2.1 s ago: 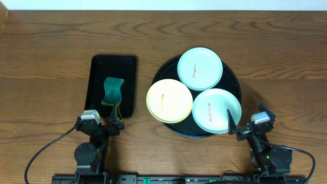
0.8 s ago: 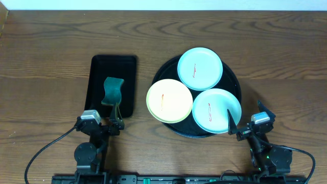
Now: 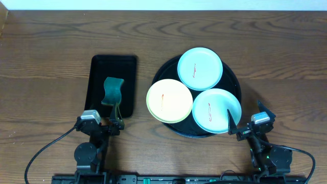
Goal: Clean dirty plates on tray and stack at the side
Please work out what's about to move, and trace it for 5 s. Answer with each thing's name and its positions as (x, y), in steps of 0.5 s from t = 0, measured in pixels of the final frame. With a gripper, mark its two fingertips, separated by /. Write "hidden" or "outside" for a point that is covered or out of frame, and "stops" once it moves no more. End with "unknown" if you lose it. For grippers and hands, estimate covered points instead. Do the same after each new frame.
robot's left gripper: (95, 105)/(116, 103) (95, 105)/(116, 103) (96, 104)/(118, 103) (93, 97)/(116, 96) (104, 93)/(125, 90) (101, 99)/(120, 95) (114, 99)/(115, 99) (103, 89)/(117, 86) (112, 93)/(116, 92) (105, 88)/(116, 86) (108, 96)/(118, 94)
robot's right gripper: (228, 110)/(256, 102) (228, 110)/(256, 102) (226, 110)/(253, 101) (230, 90)/(258, 80) (222, 74)/(245, 71) (221, 77)/(244, 75) (223, 77)/(243, 76) (224, 77)/(244, 76) (224, 77)/(244, 76) (224, 77)/(243, 76) (227, 78)/(247, 77)

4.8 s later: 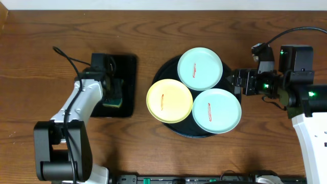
green sponge: (113, 94) (113, 94) (113, 94) (112, 95) (115, 90) (118, 87) (121, 86) (132, 87) (146, 89) (160, 91) (167, 90)
yellow plate: (169, 101) (169, 101) (169, 101) (169, 101) (169, 101) (170, 100) (171, 99) (173, 98) (174, 96) (175, 95) (177, 93)
light blue plate: (200, 69) (200, 69) (200, 69) (200, 69) (200, 69) (201, 69) (202, 68) (204, 68) (207, 67) (210, 67) (215, 69)
robot's left gripper: (106, 94)/(118, 92) (112, 96)/(113, 96) (105, 90)/(119, 87) (112, 96)/(114, 96) (112, 82)/(113, 82) (116, 84)/(118, 84) (119, 86)/(121, 85) (133, 84)/(134, 84) (166, 90)/(168, 90) (163, 95)/(164, 95) (170, 89)/(171, 89)
robot's right gripper: (225, 77)/(245, 76) (229, 79)/(247, 78) (226, 82)/(244, 81) (225, 81)/(246, 79) (212, 84)/(225, 82) (185, 97)/(193, 95) (192, 96)/(192, 96) (197, 93)/(197, 93) stops

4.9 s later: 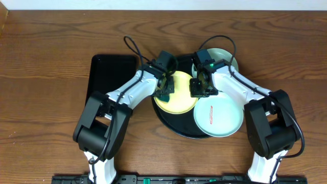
green sponge: (165, 89) (184, 94) (167, 91) (179, 93) (180, 94) (173, 94) (164, 88) (126, 83) (141, 83) (177, 93) (165, 92)
yellow plate: (176, 93) (179, 96) (178, 95) (179, 95) (180, 96) (180, 96) (180, 96) (178, 98) (177, 100) (178, 101) (172, 100)
light blue plate: (219, 114) (224, 109) (223, 111) (224, 111) (224, 110) (225, 110) (224, 111) (224, 111) (225, 110) (225, 110) (218, 113)
robot's left gripper: (166, 89)/(167, 89) (188, 96)/(189, 96) (160, 93)/(161, 93) (177, 91)/(178, 91) (188, 97)/(189, 97) (167, 98)/(168, 98) (162, 86)/(164, 86) (125, 82)/(126, 82) (140, 81)/(142, 81) (178, 93)/(179, 93) (166, 96)/(168, 96)

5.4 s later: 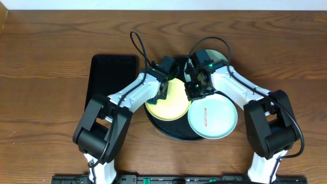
green sponge: (156, 91) (158, 92) (159, 93) (161, 94) (140, 88) (122, 87) (113, 102) stops
yellow plate: (168, 99) (170, 99) (172, 99) (174, 99) (175, 99) (177, 97) (184, 86) stops
light blue plate: (213, 116) (215, 116) (217, 115) (219, 115) (220, 115) stops
robot's left gripper: (150, 91)/(151, 92) (167, 92)/(168, 92) (182, 100)/(183, 99) (156, 97)/(157, 97) (159, 93)/(161, 93) (115, 84)/(116, 83) (105, 95)/(119, 91) (104, 96)/(124, 90) stops
robot's right gripper: (191, 97)/(191, 97) (195, 96)/(195, 96) (197, 96)/(197, 96) (196, 97)/(196, 97) (197, 98)/(197, 98) (198, 95)/(198, 95) (207, 79)/(207, 79) (201, 76)/(201, 76) (198, 76)/(198, 76) (192, 78)/(192, 78) (193, 78)/(193, 78)

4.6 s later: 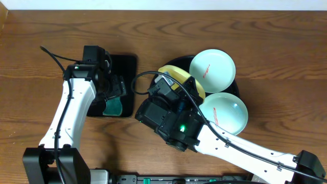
yellow plate: (182, 85) (182, 85) (182, 85) (182, 84) (180, 85) (221, 70) (259, 79) (281, 90) stops
light blue plate: (223, 115) (223, 115) (223, 115) (223, 115) (223, 115) (223, 115) (223, 115) (223, 115) (223, 115) (222, 115) (220, 104)
robot's right gripper: (192, 78)/(192, 78) (193, 78)/(193, 78) (193, 78)/(193, 78) (193, 78)/(193, 78) (194, 77)/(194, 77) (236, 69)/(236, 69) (305, 88)/(305, 88) (296, 97)/(303, 105) (260, 87)/(273, 93) (242, 116)/(251, 119) (246, 116)/(246, 116)

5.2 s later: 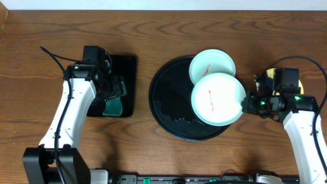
green sponge: (113, 102) (113, 102) (113, 102) (113, 102) (114, 102) (115, 102) (114, 102) (114, 103) (114, 104) (114, 102) (120, 87)
light blue plate: (218, 99) (186, 103) (186, 105) stops
robot's left gripper: (104, 96)/(124, 90) (104, 96)/(124, 90) (104, 96)/(124, 90) (104, 97)/(124, 92) (109, 107)/(119, 104) (108, 104)/(120, 100) (109, 97)/(121, 94) (107, 97)/(119, 94) (109, 101)/(121, 98) (114, 104)/(115, 104) (121, 85)/(122, 85)
robot's right gripper: (241, 103)/(241, 103) (208, 103)/(208, 103) (205, 110)/(210, 112) (212, 82)/(219, 80) (214, 85)/(221, 83) (214, 86)/(222, 84) (214, 87)/(222, 85) (215, 88)/(222, 86) (215, 89)/(223, 87) (216, 94)/(223, 93) (208, 102)/(214, 101)

